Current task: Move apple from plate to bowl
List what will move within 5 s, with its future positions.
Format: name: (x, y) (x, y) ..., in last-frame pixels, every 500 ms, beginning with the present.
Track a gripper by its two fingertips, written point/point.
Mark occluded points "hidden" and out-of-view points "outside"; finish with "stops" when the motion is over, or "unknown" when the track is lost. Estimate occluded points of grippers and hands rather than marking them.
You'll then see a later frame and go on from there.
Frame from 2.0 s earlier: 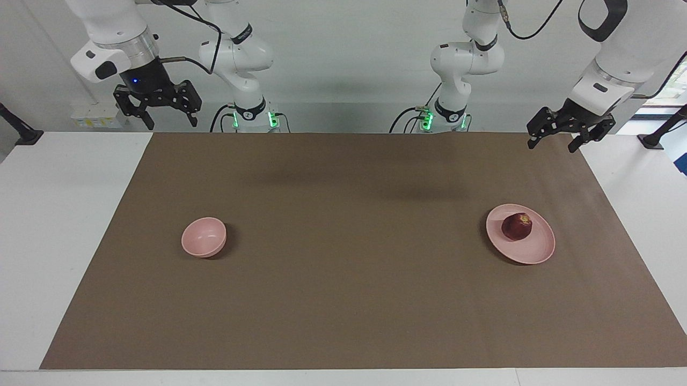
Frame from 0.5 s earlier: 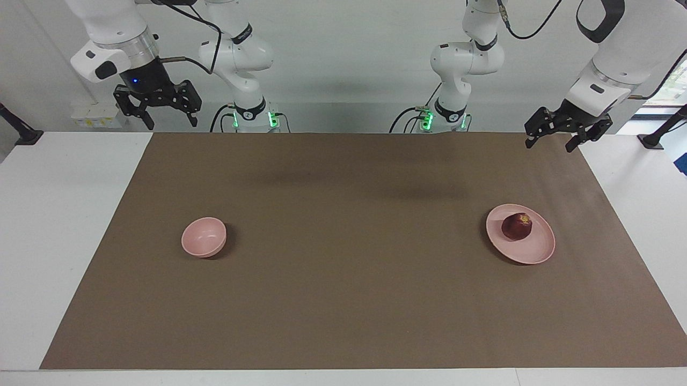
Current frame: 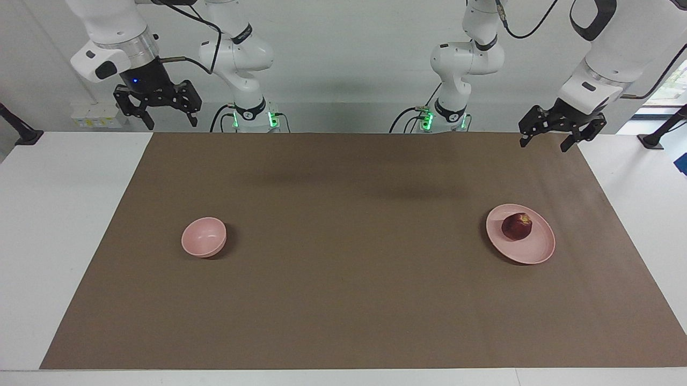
robot's left gripper: (524, 144)/(562, 148) (525, 148)/(562, 152) (523, 151)/(560, 155) (521, 168)/(558, 173) (523, 188)/(558, 197) (511, 213)/(542, 222) (503, 219)/(533, 228) (502, 228)/(530, 237) (508, 229)/(532, 237) (511, 226)/(537, 231) (494, 217)/(519, 220)

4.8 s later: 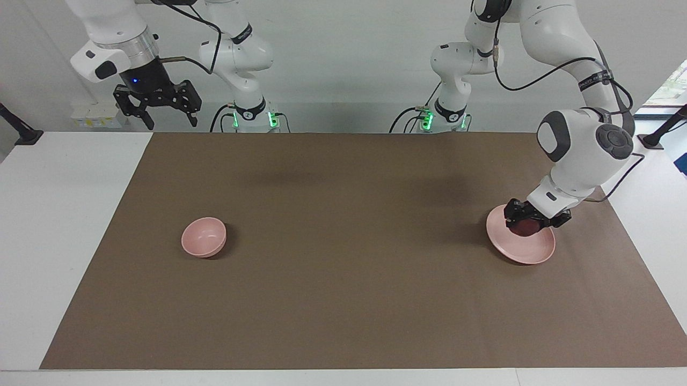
dark red apple: (524, 223) (500, 209) (474, 194) (446, 181) (403, 166) (371, 158) (345, 154) (326, 148) (315, 139) (303, 131) (289, 127)
robot's left gripper: (498, 221)/(524, 224) (488, 209)/(513, 209) (461, 201)/(481, 198) (421, 182)/(440, 179) (379, 171)/(396, 163) (362, 167)/(375, 155) (333, 167)/(340, 148) (317, 162)/(323, 141) (307, 152)/(312, 129) (295, 145)/(299, 122) (281, 144)/(283, 120)
robot's right gripper: (153, 127)/(193, 124) (153, 127)/(193, 124) (153, 127)/(193, 124) (153, 127)/(193, 124) (153, 127)/(193, 124) (153, 127)/(193, 124) (156, 123)/(195, 119) (209, 146)/(243, 133) (242, 149)/(263, 130) (254, 143)/(268, 126) (263, 139)/(278, 122)

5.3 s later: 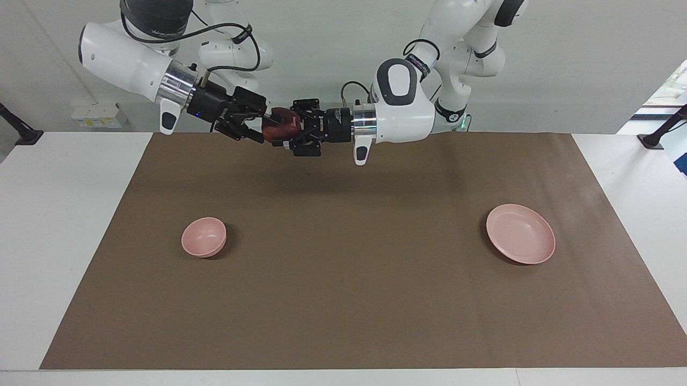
dark red apple: (280, 125) (272, 122) (270, 125) (269, 128) (259, 141) (232, 166) (207, 190) (200, 220) (201, 230) (200, 233) (201, 236)
robot's left gripper: (273, 141)/(274, 117) (265, 138)/(265, 114) (263, 139)/(263, 115) (263, 140)/(263, 116) (265, 142)/(265, 111) (279, 151)/(282, 127) (328, 162)/(344, 151) (371, 180)/(396, 179) (407, 195)/(437, 195) (472, 199)/(506, 201) (509, 161)/(545, 165)
robot's right gripper: (265, 139)/(281, 122) (267, 137)/(283, 120) (263, 131)/(278, 114) (264, 130)/(279, 115) (256, 139)/(273, 128) (216, 162)/(240, 158) (186, 203)/(215, 203) (185, 220)/(214, 219) (187, 227)/(215, 227) stops

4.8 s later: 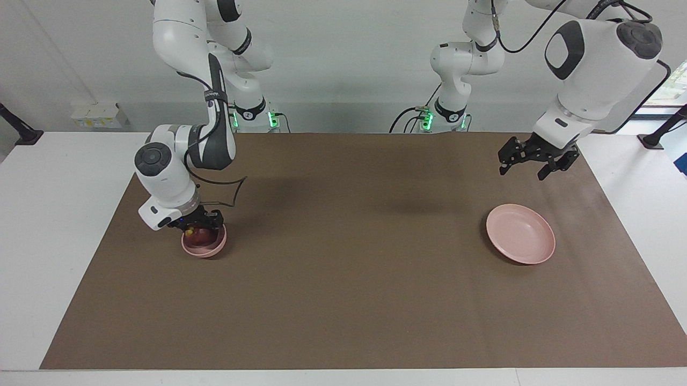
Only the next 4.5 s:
robot's left gripper: (501, 176)/(537, 180) (514, 137)/(550, 140) (517, 134)/(553, 137) stops
robot's right gripper: (187, 230)/(214, 230) (186, 230)/(217, 230) (172, 224)/(206, 224) (147, 163)/(186, 164) (136, 111)/(178, 114) (140, 113)/(181, 115) (148, 113)/(189, 114) (179, 107)/(219, 110) (163, 99)/(205, 101) (150, 108)/(191, 108)

